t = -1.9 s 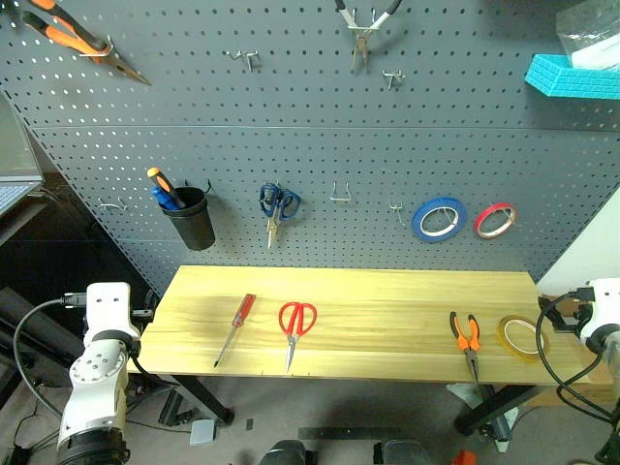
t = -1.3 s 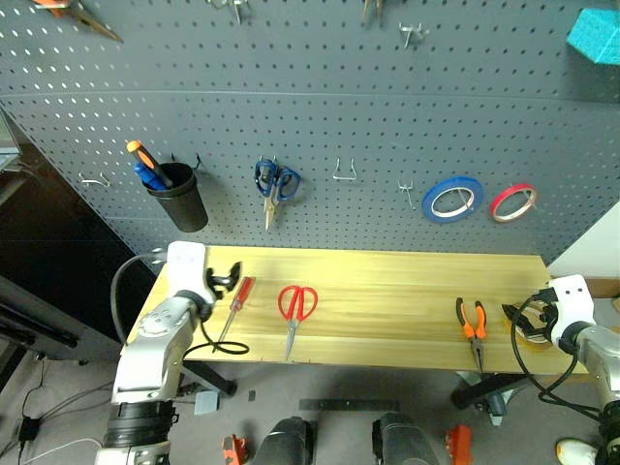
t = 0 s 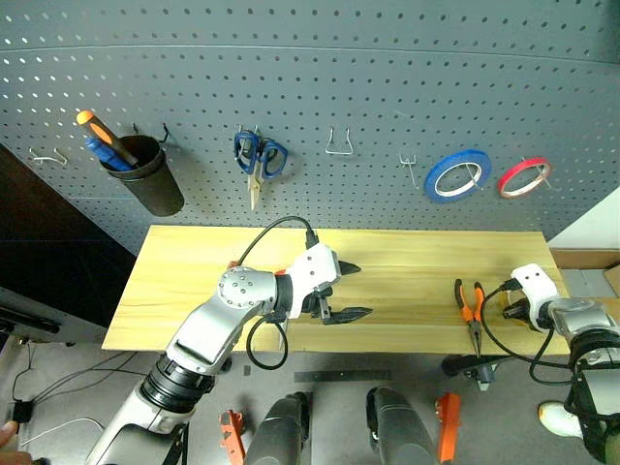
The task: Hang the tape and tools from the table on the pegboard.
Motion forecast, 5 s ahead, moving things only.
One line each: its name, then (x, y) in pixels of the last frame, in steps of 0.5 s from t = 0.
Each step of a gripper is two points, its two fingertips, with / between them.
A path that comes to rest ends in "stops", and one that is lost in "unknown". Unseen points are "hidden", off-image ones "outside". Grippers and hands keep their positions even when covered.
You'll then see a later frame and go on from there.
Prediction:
yellow tape roll: (525, 305) (521, 297) (478, 243) (434, 191) (407, 180) (401, 177) (392, 177) (385, 176) (385, 176) (386, 176) (392, 175)
orange and black pliers: (472, 314) (474, 314) (471, 312) (471, 312) hidden hidden (465, 307) (461, 304) (431, 269) (398, 223) (356, 139)
left gripper: (373, 310)/(362, 269) (363, 298)/(349, 259) (352, 277)/(333, 241) (342, 265)/(320, 232) (339, 260)/(317, 227) (345, 270)/(325, 234) (351, 283)/(336, 244) (350, 287)/(334, 247) (316, 281)/(295, 248) (290, 272)/(263, 245) (293, 249)/(262, 223)
right gripper: (505, 311)/(532, 304) (507, 305)/(521, 301) (468, 265)/(480, 260) (419, 224)/(432, 217) (389, 233)/(409, 215) (428, 284)/(482, 278) (449, 295)/(485, 294) (452, 297)/(469, 296) (423, 265)/(438, 263) (391, 223)/(405, 221) (349, 146)/(363, 143)

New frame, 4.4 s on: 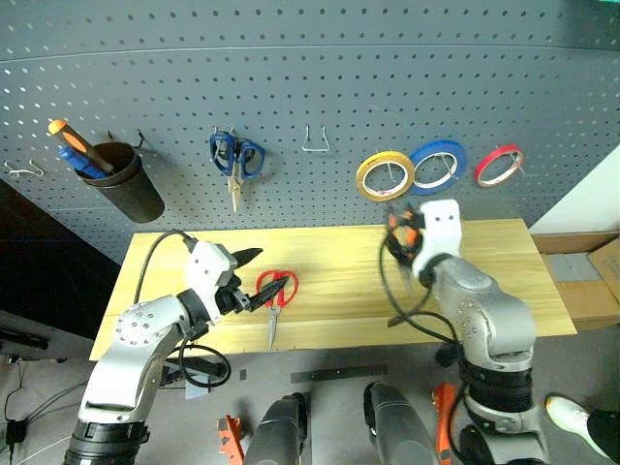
yellow tape roll: (385, 176) (391, 175) (397, 175) (393, 174) (390, 173) (388, 173) (387, 173) (387, 173) (386, 173) (386, 172) (391, 171)
orange and black pliers: (407, 240) (365, 156) (322, 72) (320, 108) (322, 125) (323, 126) (323, 126) (322, 127) (320, 126) (319, 124) (326, 123)
red-handled scissors: (275, 302) (278, 300) (281, 299) (280, 298) (279, 297) (279, 297) (279, 297) (279, 297) (283, 295) (266, 281) (242, 231)
left gripper: (290, 276)/(263, 249) (292, 253)/(263, 227) (295, 230)/(262, 205) (304, 223)/(270, 198) (302, 223)/(269, 200) (290, 281)/(259, 266) (279, 313)/(247, 301) (286, 313)/(265, 307) (288, 306)/(275, 303) (268, 292)/(260, 290) (247, 245)/(232, 242)
right gripper: (399, 238)/(414, 236) (357, 161)/(372, 158) (315, 84)/(330, 81) (316, 121)/(329, 118) (312, 152)/(346, 141) (309, 251)/(335, 222) (312, 297)/(333, 261) (314, 296)/(337, 263) (316, 294)/(341, 263) (329, 285)/(355, 250) (307, 258)/(330, 202)

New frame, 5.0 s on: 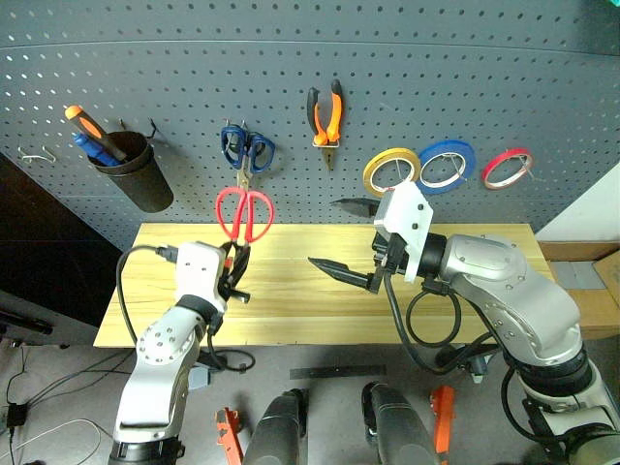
yellow tape roll: (391, 171) (389, 171) (388, 170) (383, 170) (380, 170) (377, 170) (377, 170) (383, 171) stops
orange and black pliers: (326, 123) (323, 122) (321, 122) (314, 122) (312, 122) (309, 122) (309, 122) (317, 123) (318, 125) stops
red-handled scissors: (242, 231) (238, 180) (240, 176) (231, 169) (221, 167) (225, 168) (227, 170) (235, 167) stops
red-handled screwdriver: (215, 293) (211, 293) (211, 293) (208, 294) (205, 295) (193, 298) (193, 281) (169, 216) (98, 88) (67, 68) (134, 142)
left gripper: (247, 245)/(232, 242) (246, 201)/(227, 195) (248, 207)/(226, 202) (243, 261)/(191, 258) (218, 284)/(170, 279) (200, 290)/(185, 287) (197, 271)/(186, 270) (177, 212)/(167, 212) (103, 77)/(81, 76) (72, 56)/(46, 55) (120, 84)/(23, 95)
right gripper: (307, 258)/(330, 202) (307, 238)/(332, 184) (301, 230)/(328, 177) (301, 247)/(333, 208) (267, 278)/(289, 248) (257, 281)/(277, 252) (245, 276)/(270, 227) (226, 270)/(248, 207) (227, 244)/(254, 183) (225, 235)/(253, 175) (222, 236)/(252, 175)

